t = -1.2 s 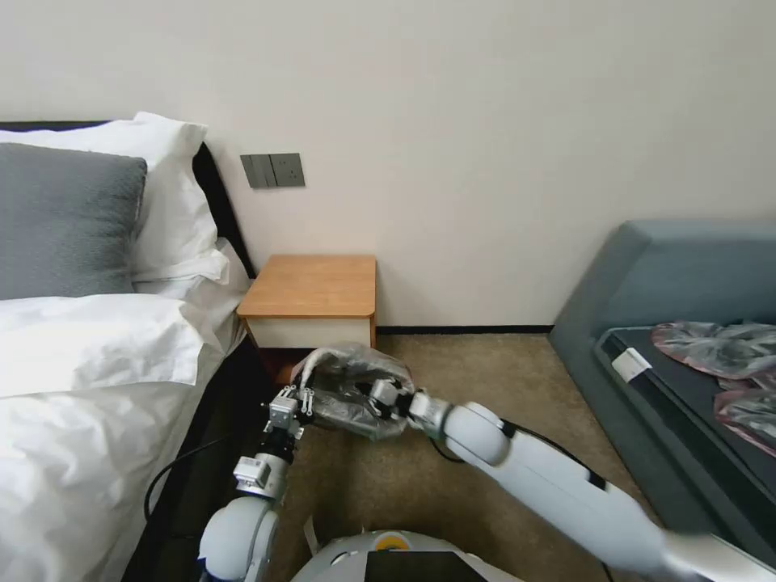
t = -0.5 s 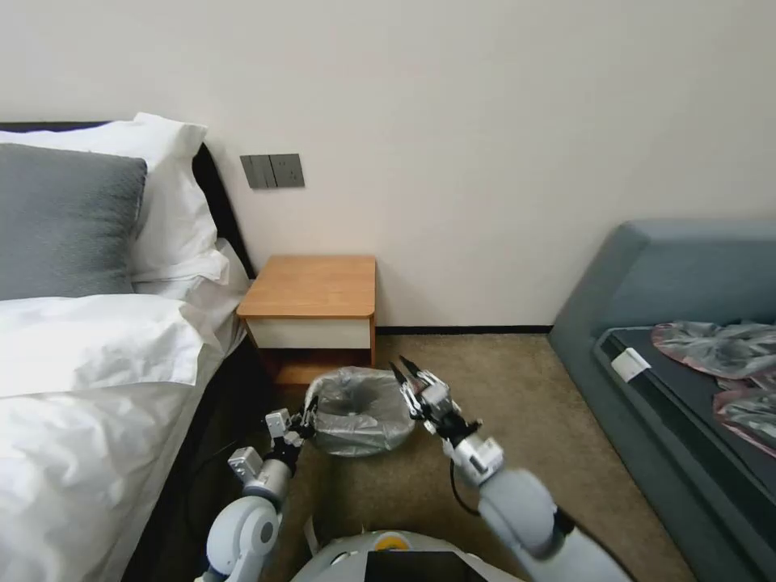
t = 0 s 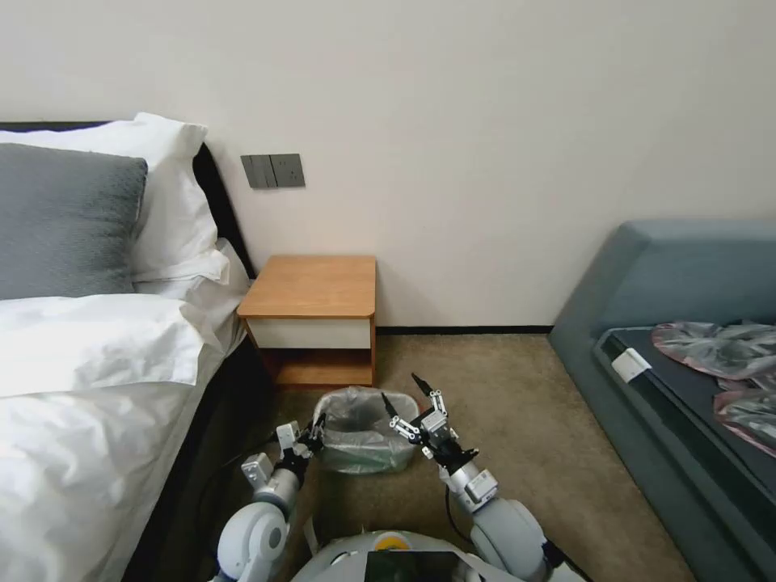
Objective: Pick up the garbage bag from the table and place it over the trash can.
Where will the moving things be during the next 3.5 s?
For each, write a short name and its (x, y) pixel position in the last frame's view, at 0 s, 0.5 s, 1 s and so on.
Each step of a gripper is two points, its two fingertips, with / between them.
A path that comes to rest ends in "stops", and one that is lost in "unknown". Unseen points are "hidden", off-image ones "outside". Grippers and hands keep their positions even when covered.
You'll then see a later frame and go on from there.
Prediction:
left gripper: (320, 413)/(326, 412) (321, 417)/(326, 416) (314, 418)/(330, 412) (298, 414)/(326, 405) (269, 403)/(311, 393) (256, 399)/(303, 387) stops
right gripper: (381, 392)/(411, 372) (373, 403)/(412, 376) (376, 400)/(414, 373) (394, 394)/(433, 373) (436, 386)/(478, 379) (452, 385)/(495, 382) stops

